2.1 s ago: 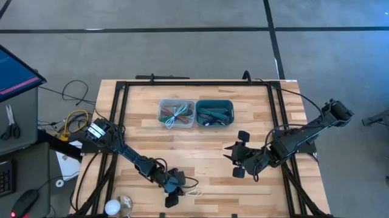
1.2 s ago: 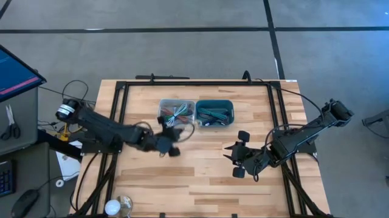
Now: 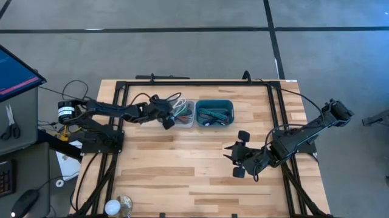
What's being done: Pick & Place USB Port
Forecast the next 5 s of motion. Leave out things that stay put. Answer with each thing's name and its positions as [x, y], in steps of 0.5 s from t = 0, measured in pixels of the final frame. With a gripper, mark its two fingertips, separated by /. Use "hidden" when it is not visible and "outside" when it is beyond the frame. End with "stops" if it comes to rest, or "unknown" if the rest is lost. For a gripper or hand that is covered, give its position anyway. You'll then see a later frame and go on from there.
robot's left gripper: [171, 109]/[171, 109] [172, 105]/[174, 108] [177, 110]/[179, 115] [175, 131]/[175, 135] [171, 131]/[172, 136] [171, 133]/[171, 137] [172, 137]/[171, 142] [173, 111]/[173, 115] [161, 97]/[161, 101] [154, 99]/[153, 103] [140, 102]/[140, 106]
robot's right gripper: [223, 153]/[224, 147] [223, 152]/[224, 147] [221, 155]/[221, 150] [219, 155]/[220, 149] [230, 159]/[229, 153] [236, 162]/[234, 156] [233, 161]/[230, 155] [226, 134]/[223, 128] [236, 117]/[233, 112] [253, 121]/[249, 116] [263, 127]/[259, 121]

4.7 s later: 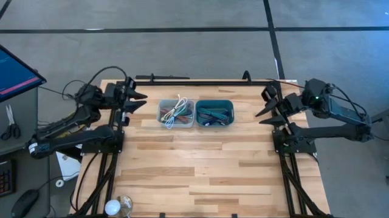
robot's left gripper: [149, 97]/[148, 102] [137, 103]/[136, 108] [128, 106]/[127, 110] [129, 110]/[128, 114] [129, 110]/[128, 115] [145, 114]/[144, 118] [149, 118]/[148, 122] stops
robot's right gripper: [258, 123]/[255, 117] [273, 129]/[270, 123] [282, 133]/[279, 127] [284, 134]/[281, 128] [283, 134]/[280, 129] [271, 137]/[268, 132] [263, 139]/[260, 134] [258, 138]/[255, 133] [257, 138]/[255, 134] [251, 138]/[249, 133] [250, 138]/[248, 134]

